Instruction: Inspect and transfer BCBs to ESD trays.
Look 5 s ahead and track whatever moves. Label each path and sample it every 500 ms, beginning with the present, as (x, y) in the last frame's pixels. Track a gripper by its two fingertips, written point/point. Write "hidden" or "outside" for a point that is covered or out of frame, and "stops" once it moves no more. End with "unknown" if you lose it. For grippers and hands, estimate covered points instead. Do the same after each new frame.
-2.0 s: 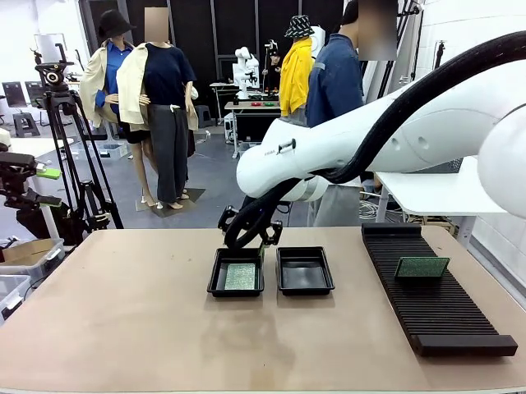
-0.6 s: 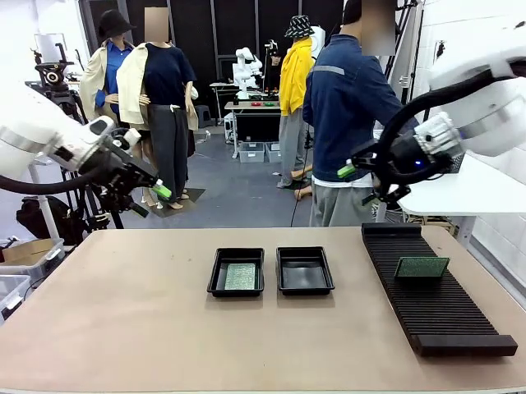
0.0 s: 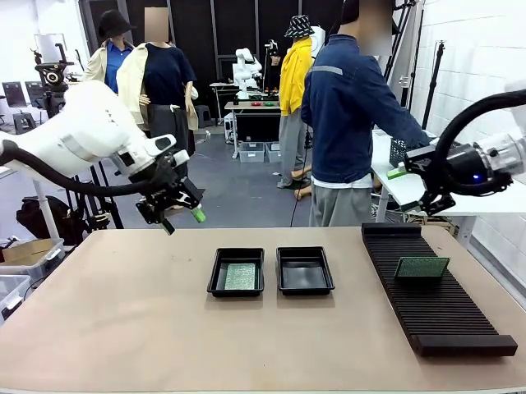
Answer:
black plastic tray: (237, 272) (237, 272) (237, 272) (237, 272) (237, 272) (237, 272) (237, 272) (237, 272) (237, 272) (233, 272) (218, 274)
green circuit board: (240, 277) (240, 277) (240, 277) (240, 277) (240, 277) (240, 277) (240, 276) (239, 276) (239, 276) (235, 276) (221, 279)
robot's left gripper: (202, 221)/(173, 232) (210, 240)/(180, 247) (225, 250)/(193, 255) (226, 267)/(193, 272) (228, 271)/(196, 277) (227, 273)/(203, 278) (219, 277)/(211, 278) (215, 278)/(215, 278) (215, 277)/(214, 278) (213, 277)/(212, 278) (197, 278)/(196, 278)
robot's right gripper: (401, 209)/(388, 178) (421, 219)/(414, 186) (431, 222)/(427, 189) stops

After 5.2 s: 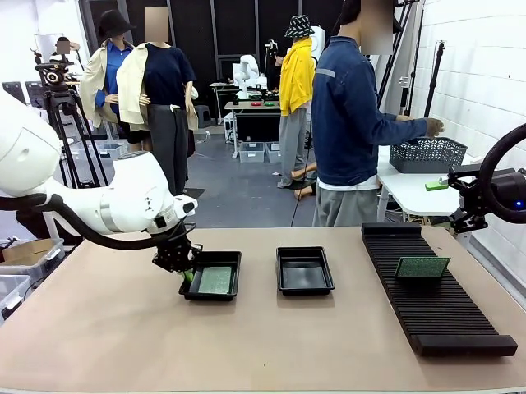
black plastic tray: (212, 275) (196, 275) (176, 277) (153, 275) (127, 276) (101, 277) (81, 277) (67, 278) stops
green circuit board: (215, 280) (198, 280) (181, 282) (159, 280) (133, 281) (107, 282) (89, 282) (76, 283) (72, 284) stops
robot's left gripper: (190, 280)/(189, 280) (171, 279)/(170, 279) (151, 280)/(150, 281) (127, 276)/(126, 276) (105, 278)/(104, 279) (76, 280)/(75, 281) (55, 280)/(54, 280) (41, 282)/(40, 282) (41, 281)/(35, 283) (43, 263)/(22, 270) (44, 238)/(13, 249)

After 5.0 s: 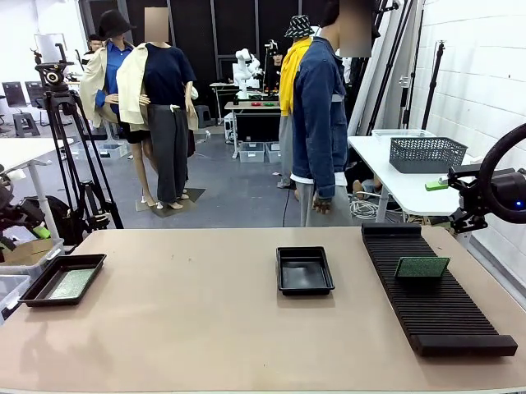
robot's left gripper: (44, 238)/(13, 249) (45, 238)/(14, 250) (45, 238)/(14, 250) (44, 238)/(14, 250) (45, 238)/(14, 250) (41, 217)/(17, 236) (16, 185)/(9, 216) outside/(2, 219) outside outside/(8, 222) outside/(3, 223)

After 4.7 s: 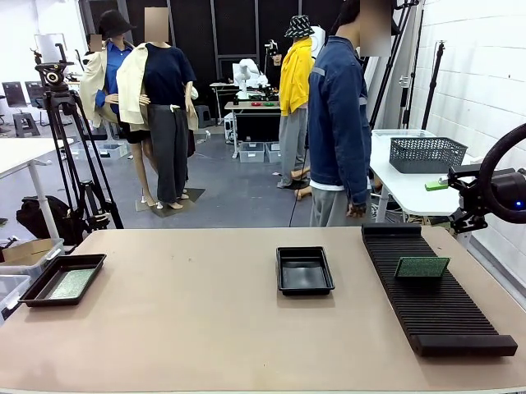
robot's right gripper: (430, 222)/(426, 189) (430, 222)/(426, 189) (430, 218)/(422, 189) (433, 220)/(418, 204) (433, 223)/(425, 222) (429, 226)/(434, 239) (428, 228)/(439, 248) (428, 234)/(439, 256) (427, 243)/(437, 265) (425, 251)/(435, 272) (422, 249)/(431, 271)

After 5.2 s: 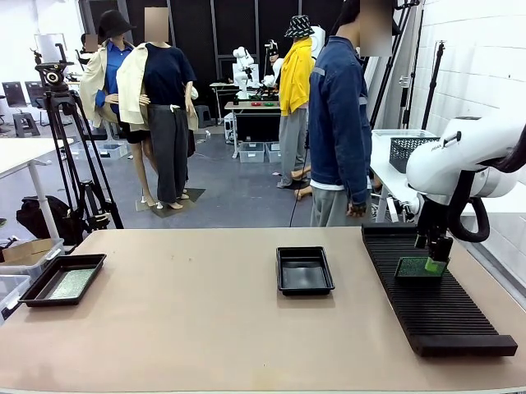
green circuit board: (422, 267) (422, 267) (420, 265) (421, 264) (421, 264) (422, 258) (418, 242) (408, 229) (386, 226) (365, 228) (345, 230)
robot's right gripper: (421, 248)/(430, 268) (421, 251)/(427, 265) (421, 258)/(424, 264) (424, 263)/(424, 263) (425, 262)/(425, 262) (426, 256)/(426, 256) (423, 238)/(423, 239) (413, 227)/(414, 227) (387, 222)/(387, 222) (365, 227)/(364, 227) (338, 224)/(337, 223)

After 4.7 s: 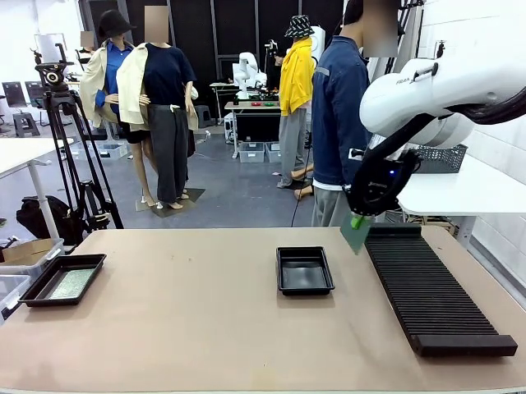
green circuit board: (357, 229) (337, 230) (317, 231) (309, 244) (302, 256) (298, 264) (296, 266) (296, 266) (297, 268) (300, 274) (302, 277)
robot's right gripper: (355, 226)/(354, 226) (330, 221)/(329, 220) (319, 230)/(318, 229) (310, 242)/(309, 242) (303, 252)/(302, 252) (299, 261)/(298, 260) (298, 260)/(297, 260) (298, 260)/(297, 260) (304, 261)/(294, 257) (319, 257)/(293, 248) (330, 250)/(296, 244)

